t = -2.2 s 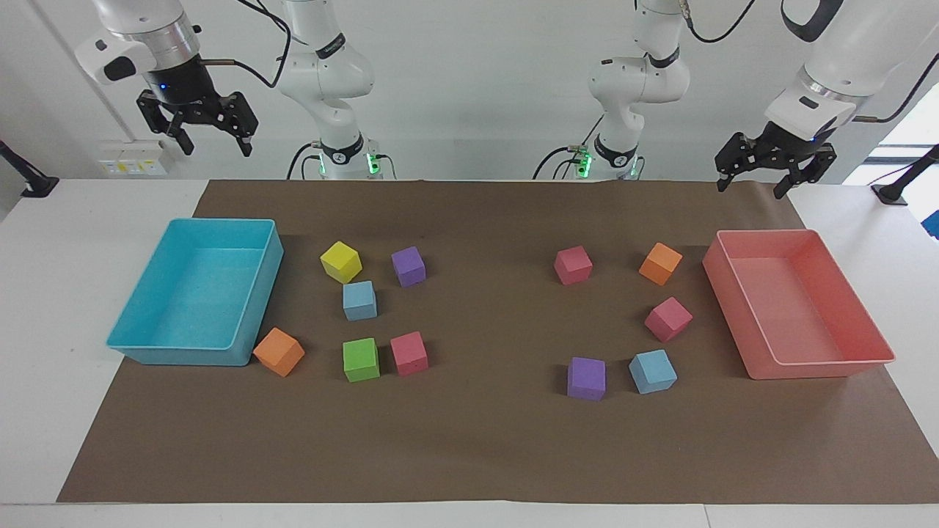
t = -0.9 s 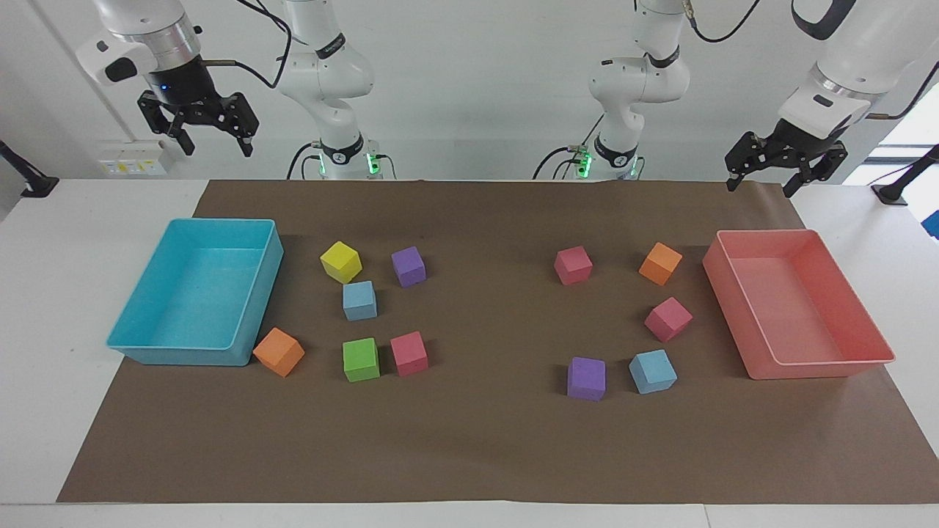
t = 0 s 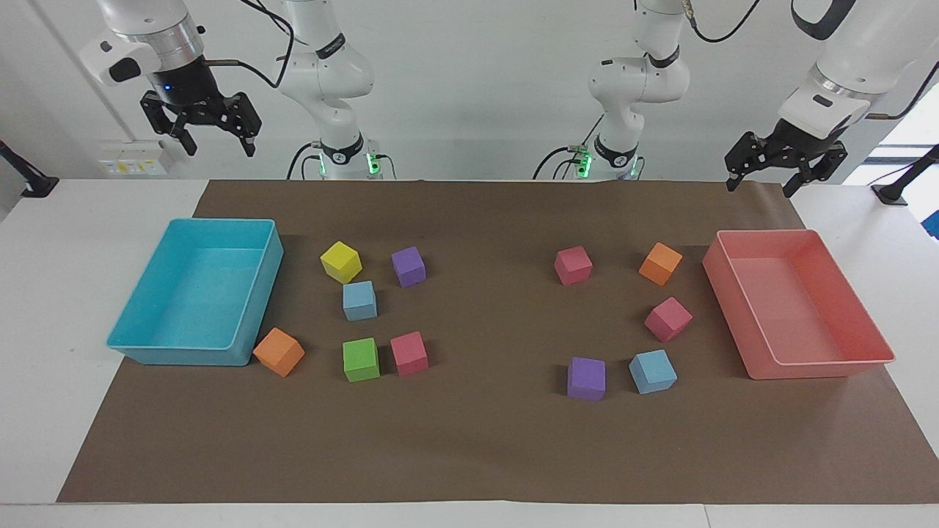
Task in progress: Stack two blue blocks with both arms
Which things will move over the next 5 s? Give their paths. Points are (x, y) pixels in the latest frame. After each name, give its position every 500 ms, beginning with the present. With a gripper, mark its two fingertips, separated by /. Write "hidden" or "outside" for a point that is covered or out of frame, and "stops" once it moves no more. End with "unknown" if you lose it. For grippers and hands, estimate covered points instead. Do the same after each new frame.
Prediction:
blue block: (359, 301) (359, 301) (359, 301) (359, 301) (359, 301) (359, 301) (359, 301) (359, 301) (358, 302) (360, 295) (386, 280)
robot's right gripper: (195, 151)/(249, 153) (218, 176)/(271, 174) (250, 225)/(300, 224) (299, 263)/(345, 262) (322, 288)/(365, 286) (334, 298)/(374, 296) (341, 300)/(380, 297) (340, 301)/(379, 298) (348, 303)/(373, 301) (349, 301)/(374, 300) (369, 277)/(396, 277)

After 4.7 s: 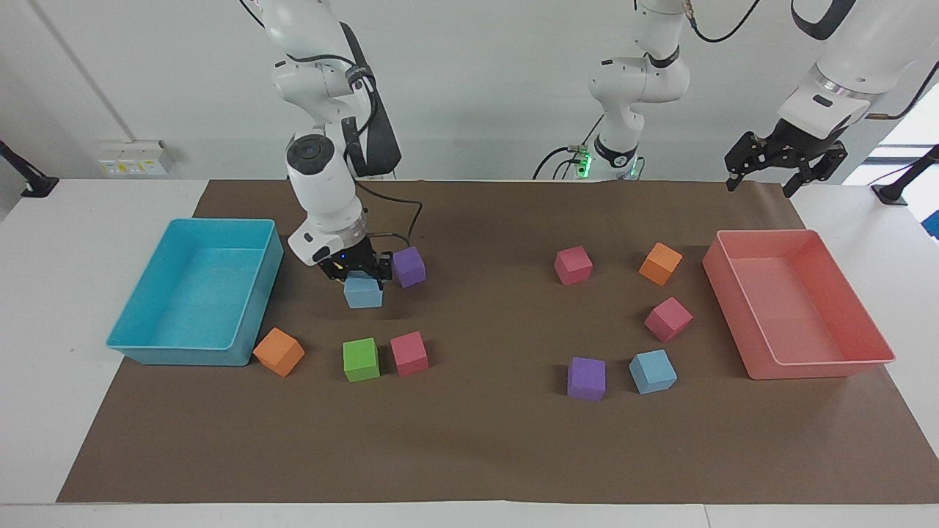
blue block: (362, 289) (408, 271) (459, 279) (495, 296) stops
robot's left gripper: (735, 187)/(787, 192) (734, 187)/(787, 192) (735, 188)/(788, 192) (734, 190)/(787, 195) (732, 199)/(785, 204) (733, 199)/(786, 204) (732, 199)/(786, 204) (732, 201)/(786, 206) (722, 240)/(775, 246) (680, 302)/(730, 305) (640, 342)/(685, 343)
robot's right gripper: (353, 288)/(379, 288) (394, 271)/(422, 271) (445, 278)/(474, 281) (482, 295)/(508, 298) (483, 301)/(508, 302) (478, 301)/(503, 302) (477, 301)/(503, 302) (474, 298)/(514, 298) (454, 280)/(498, 280) (407, 281)/(450, 278) (413, 289)/(448, 284)

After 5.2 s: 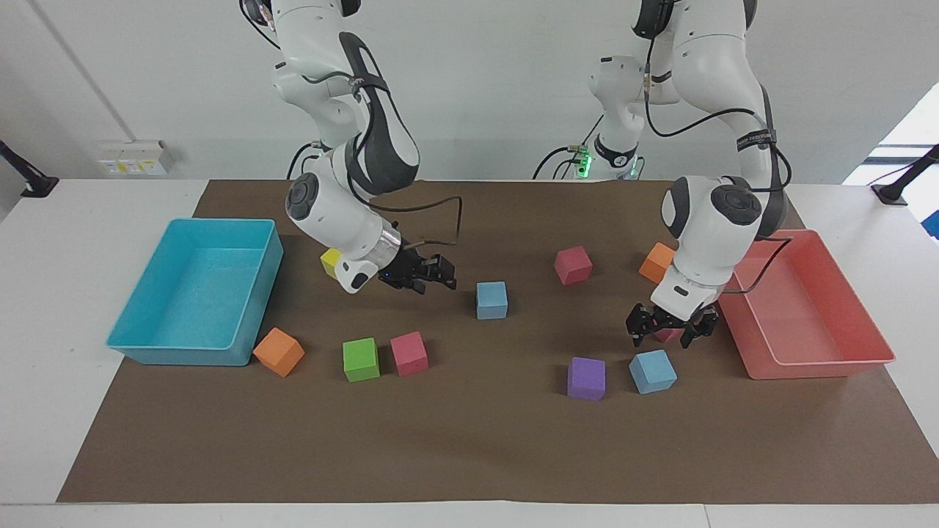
blue block: (653, 371) (653, 371) (653, 371) (654, 372) (657, 372) (632, 352) (572, 325) (509, 298) (499, 288) stops
robot's left gripper: (639, 348)/(683, 349) (630, 369)/(672, 369) (626, 373)/(667, 373) (629, 374)/(668, 373) (639, 377)/(665, 376) (613, 346)/(641, 347) (543, 325)/(570, 328) (491, 300)/(517, 303) (484, 289)/(509, 292) stops
robot's right gripper: (429, 294)/(455, 290) (453, 302)/(453, 302) (458, 308)/(458, 308) (452, 311)/(452, 311) (456, 312)/(456, 312) stops

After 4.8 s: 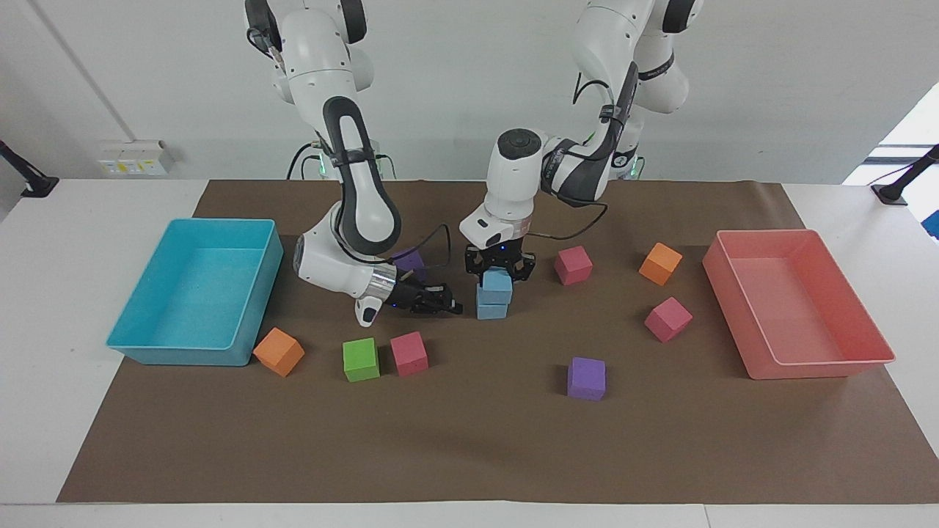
robot's left gripper: (481, 286)/(506, 290) (480, 286)/(505, 290) (481, 288)/(505, 291) (480, 288)/(504, 292) (479, 288)/(506, 292) (473, 284)/(513, 290) (475, 278)/(515, 284) (519, 262)/(562, 265) (606, 246)/(653, 250) (684, 212)/(739, 217) (709, 189)/(766, 195)
robot's right gripper: (460, 311)/(460, 311) (460, 311)/(460, 311) (460, 311)/(460, 311) (460, 311)/(460, 311) (460, 311)/(460, 311) (460, 311)/(460, 311) (460, 311)/(460, 311) (460, 311)/(460, 311) (443, 307)/(447, 306) (390, 306)/(424, 297) (334, 294)/(378, 288)

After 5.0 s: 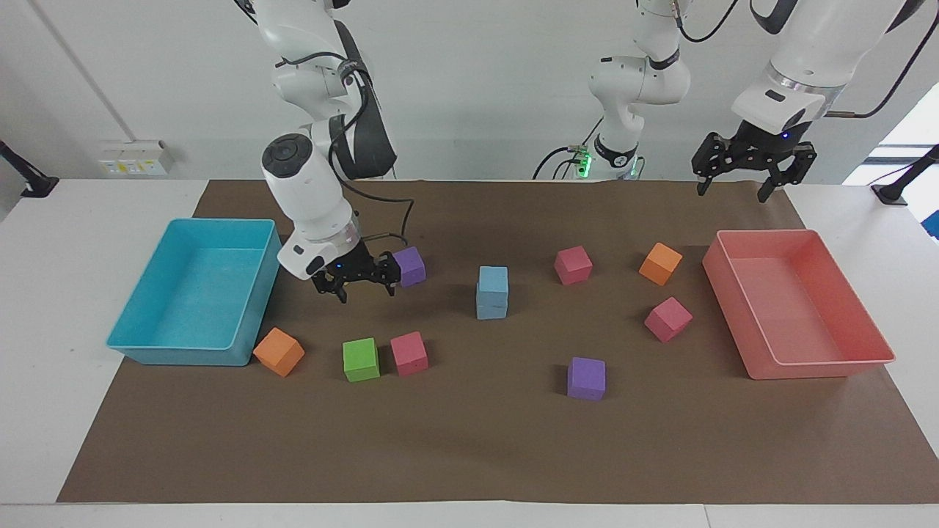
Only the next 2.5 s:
robot's right gripper: (330, 292)/(375, 287) (277, 258)/(322, 258) (233, 240)/(277, 245) (192, 219)/(238, 225) (175, 192)/(226, 198) (172, 159)/(226, 165)

